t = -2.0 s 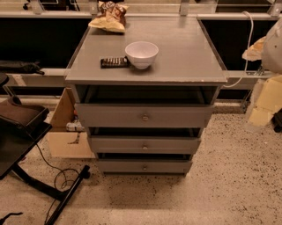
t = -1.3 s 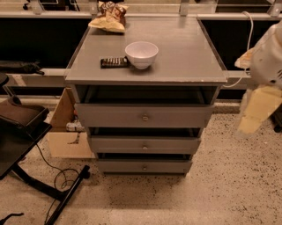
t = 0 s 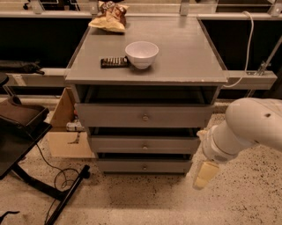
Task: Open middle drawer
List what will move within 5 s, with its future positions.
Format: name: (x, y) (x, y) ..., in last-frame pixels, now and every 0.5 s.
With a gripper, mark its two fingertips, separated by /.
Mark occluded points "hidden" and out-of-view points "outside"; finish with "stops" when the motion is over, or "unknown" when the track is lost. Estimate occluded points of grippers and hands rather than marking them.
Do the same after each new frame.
robot gripper: (197, 188)/(198, 134) (195, 189)/(196, 139) (192, 190)/(192, 142) (188, 188)/(188, 143) (184, 180)/(183, 140) (180, 174)/(180, 136) (177, 169)/(176, 133) (175, 168)/(174, 132) (173, 167)/(173, 132) (173, 160)/(173, 138) (176, 151)/(176, 146)

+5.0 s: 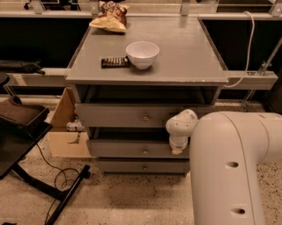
gray drawer with round knob: (145, 144) (145, 147) (145, 149) stops
robot gripper: (176, 151)/(176, 146) (178, 157)/(178, 152) (179, 160)/(179, 154) (180, 160)/(180, 155) (180, 161)/(180, 156) (180, 162)/(180, 157) (181, 163)/(181, 158) (181, 163)/(181, 158) (181, 168)/(181, 153) (180, 175)/(181, 145) (180, 178)/(181, 142)

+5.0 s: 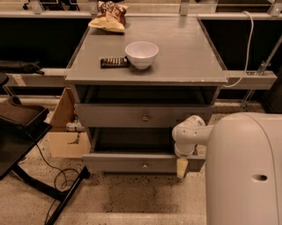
gray drawer with round knob: (145, 151) (144, 152) (144, 156) (144, 160) stops
robot gripper: (180, 178)/(181, 142) (178, 181)/(178, 156) (178, 180)/(178, 172) (178, 185)/(178, 178) (178, 186)/(178, 181) (178, 186)/(178, 180) (177, 185)/(177, 180) (177, 187)/(177, 178) (176, 194)/(177, 173) (175, 199)/(177, 167) (176, 204)/(176, 162)

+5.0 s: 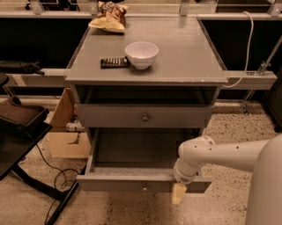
robot gripper: (176, 204)/(176, 162) (175, 206)/(176, 176) (175, 204)/(176, 183) (176, 199)/(176, 187) (177, 195)/(177, 192) (177, 194)/(177, 190) (176, 193)/(176, 189) (176, 192)/(176, 189) (177, 192)/(177, 189) (176, 192)/(176, 188) (176, 193)/(176, 186)

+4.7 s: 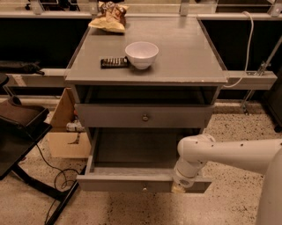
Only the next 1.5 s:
robot gripper: (176, 192)/(176, 188) (176, 194)/(176, 185) (175, 205)/(176, 172) (179, 216)/(179, 167)

